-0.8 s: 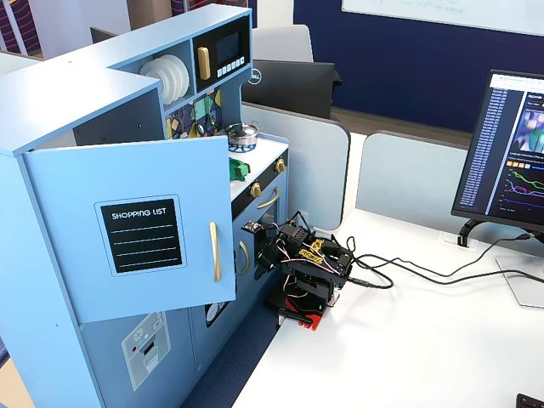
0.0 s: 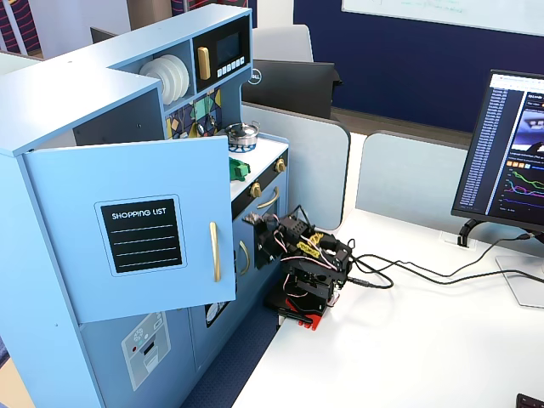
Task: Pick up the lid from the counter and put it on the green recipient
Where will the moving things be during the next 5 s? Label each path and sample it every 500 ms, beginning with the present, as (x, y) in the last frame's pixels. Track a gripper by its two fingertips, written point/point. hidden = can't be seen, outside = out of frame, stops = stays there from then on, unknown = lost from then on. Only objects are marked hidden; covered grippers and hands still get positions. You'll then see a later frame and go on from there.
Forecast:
green lid: (235, 168) (235, 168) (235, 168) (235, 168) (233, 164) (230, 157) (228, 150) hidden hidden hidden hidden
black robot gripper: (257, 269)/(259, 267) (252, 217)/(254, 212) (240, 184)/(249, 180) (232, 178)/(246, 170) (230, 173)/(243, 164) (229, 163)/(238, 157) (228, 154)/(234, 150) (219, 157)/(225, 152) (212, 160)/(218, 156) (208, 164)/(213, 160) (205, 169)/(211, 165)

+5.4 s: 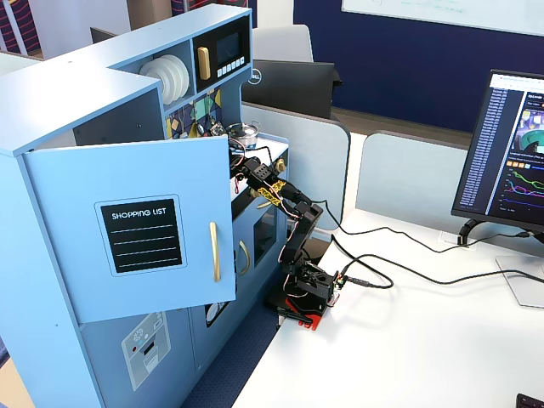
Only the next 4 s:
black robot gripper: (204, 169)/(212, 163) (203, 169)/(216, 161) (203, 169)/(216, 161) (208, 164)/(220, 156) (217, 160)/(228, 153) (240, 212)/(246, 207) (256, 259)/(258, 257) (258, 275)/(260, 273) (258, 275)/(260, 273)

